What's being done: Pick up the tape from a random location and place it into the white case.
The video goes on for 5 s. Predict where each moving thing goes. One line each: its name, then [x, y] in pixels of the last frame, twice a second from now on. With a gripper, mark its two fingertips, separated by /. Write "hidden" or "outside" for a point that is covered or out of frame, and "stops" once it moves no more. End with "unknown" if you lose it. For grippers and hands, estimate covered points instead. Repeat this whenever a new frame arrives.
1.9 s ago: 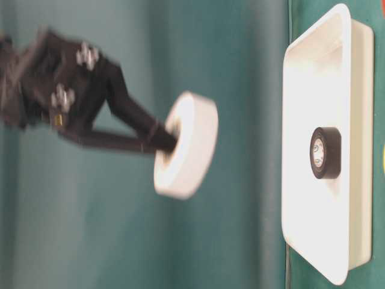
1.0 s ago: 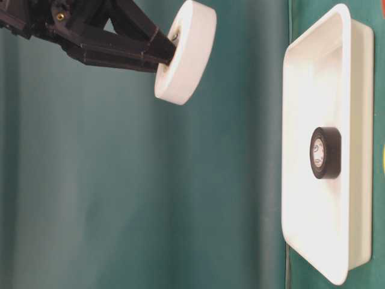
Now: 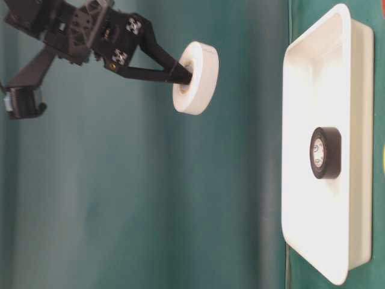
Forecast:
white tape roll: [196, 78] [198, 83] [201, 84] [201, 84] [220, 86] [269, 88] [317, 88] [321, 88] [323, 88] stops
right gripper: [194, 79]/[201, 81] [197, 83]/[204, 85] [200, 84]/[206, 85] [200, 84]/[206, 85] [219, 85]/[225, 87] [268, 89]/[274, 90] [316, 89]/[321, 89] [313, 89]/[318, 89] [278, 90]/[279, 90] [243, 91]/[241, 91] [243, 102]/[240, 101]

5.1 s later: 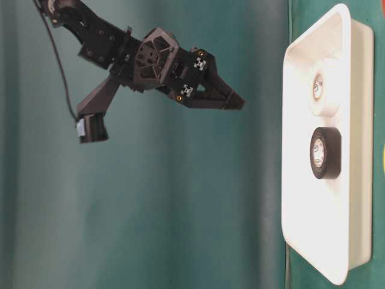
right gripper: [244, 104]/[241, 104] [260, 125]/[256, 123] [204, 75]/[193, 80] outside outside outside outside outside outside outside outside
left gripper: outside outside outside outside outside outside outside outside outside [175, 228]/[176, 203] [200, 188]/[194, 172]

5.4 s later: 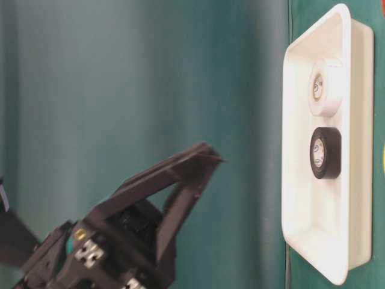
left gripper: [219, 157]/[208, 148] [253, 169]/[236, 158] [272, 175]/[252, 164] [271, 173]/[251, 162] [295, 167]/[271, 157] [345, 159]/[310, 151] outside outside outside outside outside

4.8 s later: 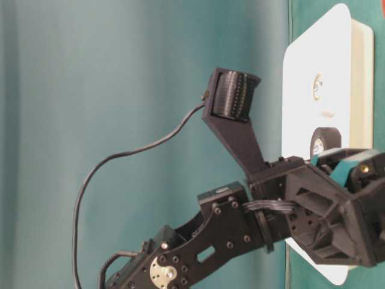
yellow tape roll: hidden [379, 161] [308, 172] [212, 177] [147, 179] [138, 179] [138, 179] [146, 226] [149, 259] [155, 250] [163, 234]
left gripper: outside outside outside [229, 178]/[217, 174] [157, 180]/[148, 176] [147, 181]/[138, 177] [147, 182]/[138, 178] [157, 238]/[147, 227] [159, 278]/[149, 263] [165, 263]/[156, 251] [171, 235]/[164, 230]

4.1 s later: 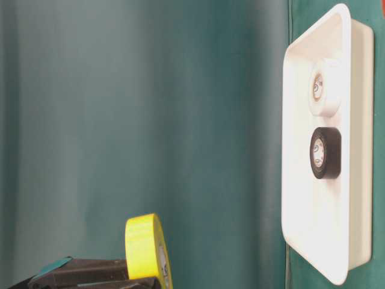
yellow tape roll: [149, 264] [157, 247] [164, 230] [172, 214] [172, 214] [172, 214] [174, 215] [222, 217] [277, 212] [316, 213] [323, 210]
left gripper: [159, 285]/[149, 269] [166, 258]/[157, 247] [173, 230]/[166, 226] [179, 203]/[174, 204] [179, 203]/[174, 204] [179, 203]/[174, 204] [182, 204]/[177, 205] [233, 207]/[227, 207] [291, 200]/[284, 202] [333, 202]/[324, 204] [340, 198]/[326, 205]

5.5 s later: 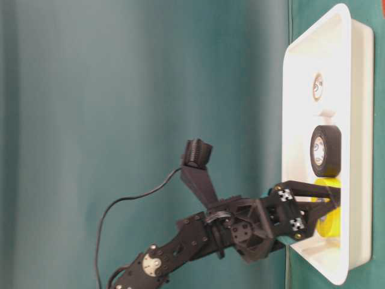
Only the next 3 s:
left gripper: [345, 195]/[327, 207] [244, 185]/[238, 183] [242, 187]/[236, 183] [208, 220]/[203, 206] [182, 246]/[176, 225] outside outside

